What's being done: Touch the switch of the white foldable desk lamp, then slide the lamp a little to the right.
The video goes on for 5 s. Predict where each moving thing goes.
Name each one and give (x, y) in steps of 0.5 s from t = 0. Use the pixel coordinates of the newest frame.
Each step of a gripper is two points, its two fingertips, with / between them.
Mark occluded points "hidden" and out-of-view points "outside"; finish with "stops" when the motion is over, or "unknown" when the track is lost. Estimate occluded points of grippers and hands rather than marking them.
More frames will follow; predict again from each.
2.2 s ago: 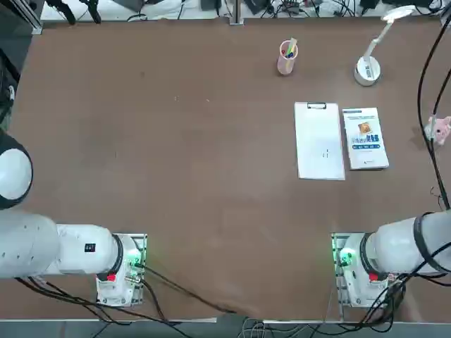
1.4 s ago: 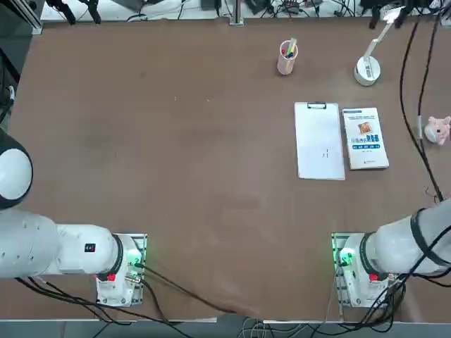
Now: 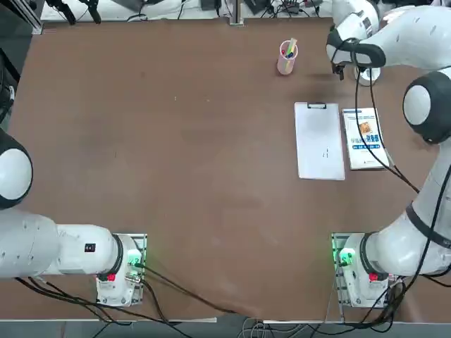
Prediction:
right gripper: (342, 80)/(363, 75) (345, 80)/(365, 76) (348, 82)/(367, 77) (354, 81)/(367, 77) (359, 76)/(366, 75) (362, 73)/(365, 73) stops

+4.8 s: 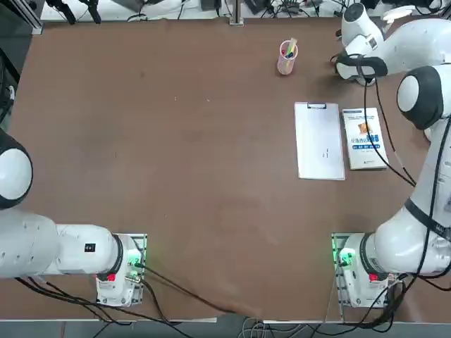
right gripper: (364, 71)/(368, 71) (364, 70)/(367, 70) (360, 64)/(364, 64) (351, 53)/(358, 53) (346, 42)/(361, 42) (353, 33)/(376, 34) (365, 29)/(389, 31) (368, 32)/(392, 35) (364, 37)/(388, 40) (362, 39)/(385, 44) (360, 42)/(383, 46)

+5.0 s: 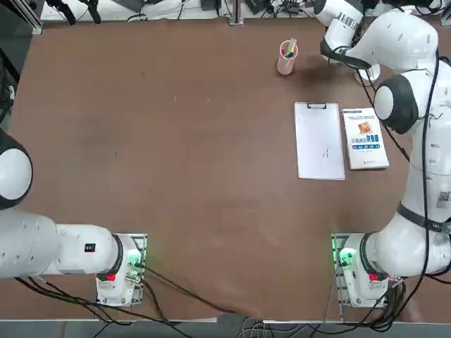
white foldable desk lamp: (378, 48) (378, 48) (378, 48) (379, 48) (381, 49) (386, 52) (395, 59) (404, 68) (409, 72) stops
right gripper: (360, 42)/(383, 46) (363, 43)/(380, 47) (366, 45)/(378, 48) (369, 46)/(376, 49) (371, 46)/(378, 49) (377, 48)/(385, 51) (388, 55)/(395, 58) (399, 63)/(406, 65) (404, 66)/(412, 69) (403, 67)/(410, 70) (401, 70)/(408, 73)

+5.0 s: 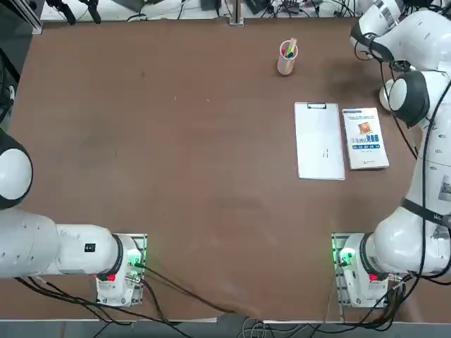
right gripper: (401, 70)/(408, 73) (399, 72)/(406, 75) (396, 74)/(403, 77) (394, 74)/(404, 77) (391, 71)/(408, 76) (390, 66)/(413, 70) (393, 51)/(417, 51) (387, 43)/(411, 39) (371, 44)/(395, 35) (360, 44)/(384, 33) (365, 38)/(391, 34)

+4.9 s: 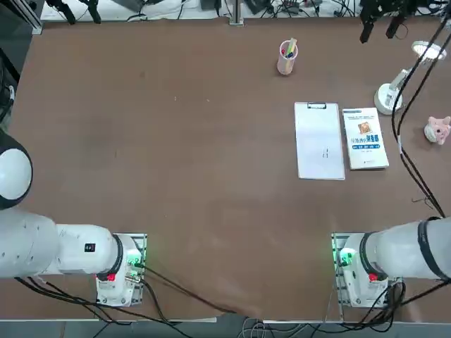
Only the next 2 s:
right gripper: (364, 42)/(390, 37) (368, 25)/(395, 24) (367, 21)/(395, 23) (373, 29)/(401, 30) (386, 29)/(414, 31)

